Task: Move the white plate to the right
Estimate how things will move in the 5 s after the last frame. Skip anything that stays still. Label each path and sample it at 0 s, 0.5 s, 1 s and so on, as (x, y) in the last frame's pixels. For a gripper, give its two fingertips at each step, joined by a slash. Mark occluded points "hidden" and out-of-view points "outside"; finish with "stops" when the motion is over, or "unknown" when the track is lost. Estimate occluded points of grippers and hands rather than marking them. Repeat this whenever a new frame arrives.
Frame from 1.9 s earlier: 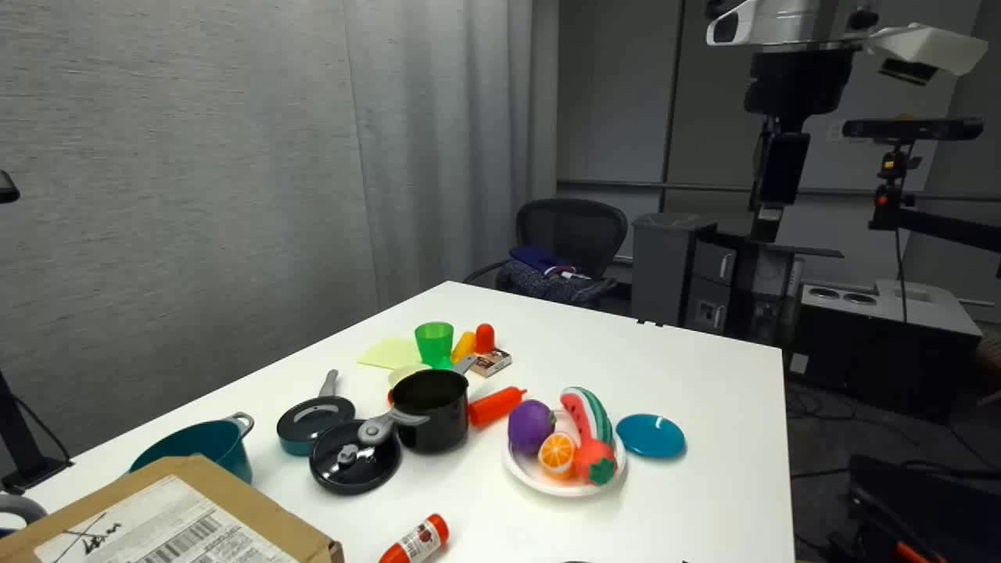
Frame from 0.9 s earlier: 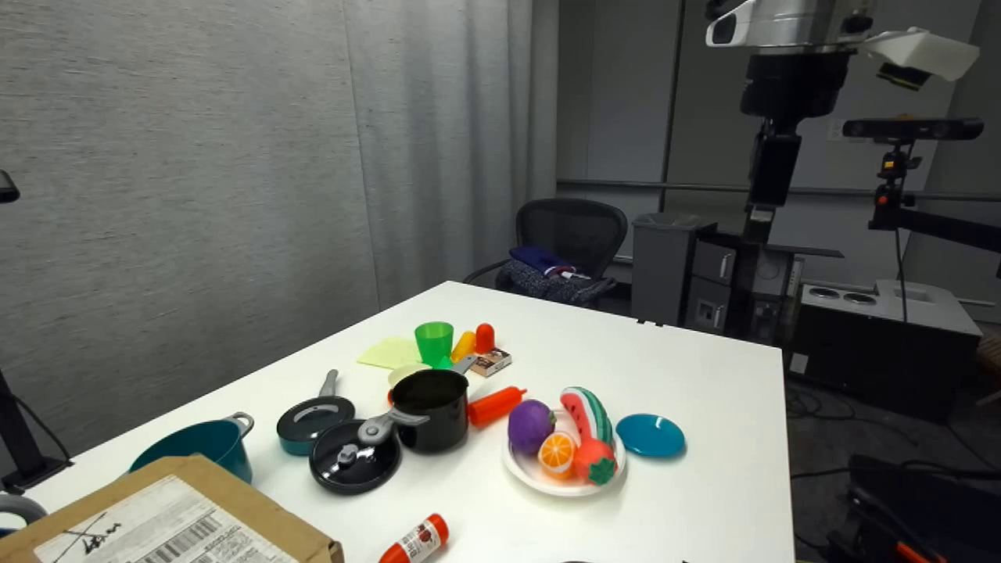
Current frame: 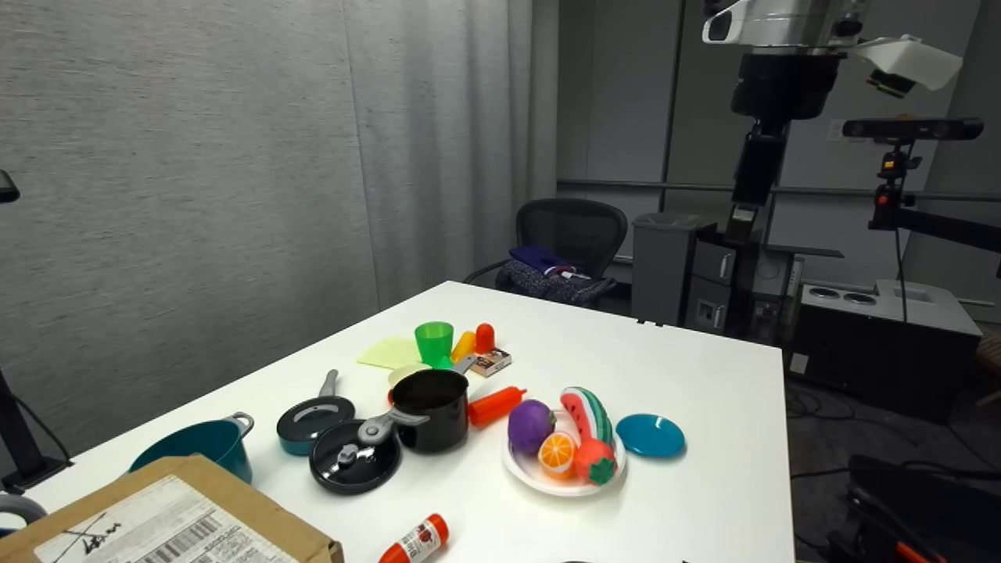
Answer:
gripper: (741, 210)/(735, 237) (741, 210)/(735, 237) (741, 210)/(735, 237) (739, 219)/(732, 247) (659, 323)/(645, 356) (612, 410)/(586, 455) (610, 406)/(584, 450) (586, 423)/(551, 465) (566, 450)/(531, 498) (558, 498)/(524, 553) (550, 495)/(526, 534)

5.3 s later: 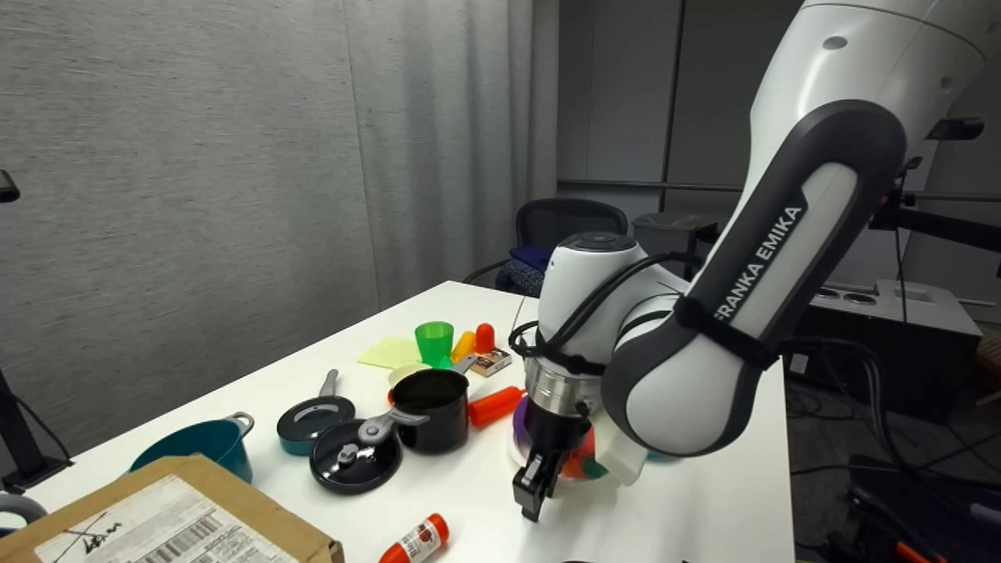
white plate: (566, 447) (571, 425) (584, 398) (595, 380) (604, 366) (604, 366) (605, 365) (611, 356) (616, 349) stops
purple plush fruit: (535, 422) (541, 403) (557, 380) (570, 363) (579, 350) (579, 350) (580, 349) (586, 343) (592, 337) stops
plush strawberry: (588, 457) (590, 432) (603, 403) (616, 382) (624, 366) (624, 366) (625, 365) (634, 356) (640, 348) stops
gripper: (543, 493)/(529, 518) (545, 465)/(545, 465) (571, 435)/(571, 435) (590, 405)/(589, 405) (585, 394)/(583, 395) (564, 397)/(546, 408) (577, 403)/(576, 403) (581, 390)/(581, 390) (608, 374)/(608, 374) (605, 353)/(604, 353) (591, 344)/(590, 344)

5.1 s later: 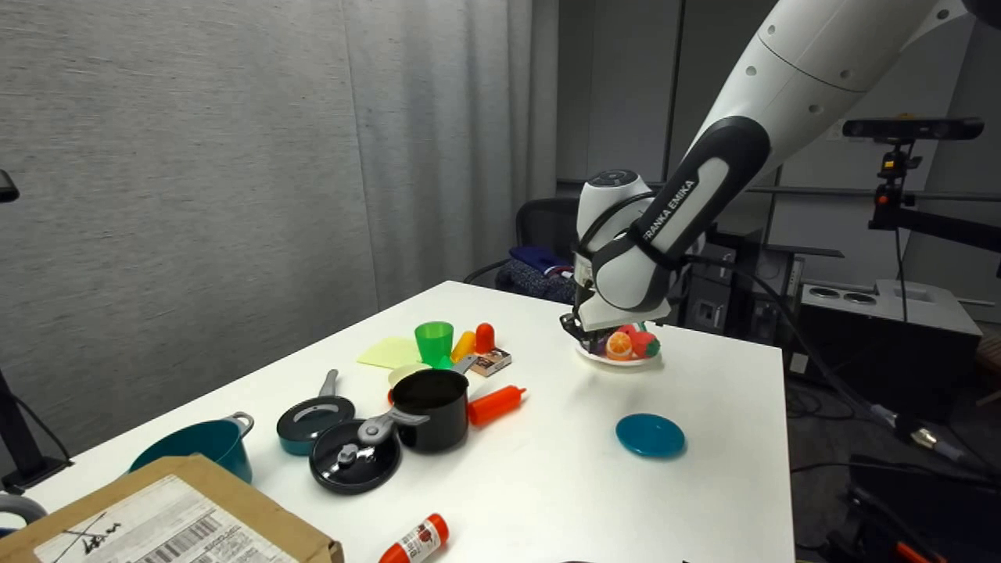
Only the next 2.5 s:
gripper: (591, 350)/(591, 350) (621, 376)/(620, 376) (614, 378)/(613, 378) (633, 360)/(633, 360) (606, 339)/(606, 339) (554, 288)/(553, 288)

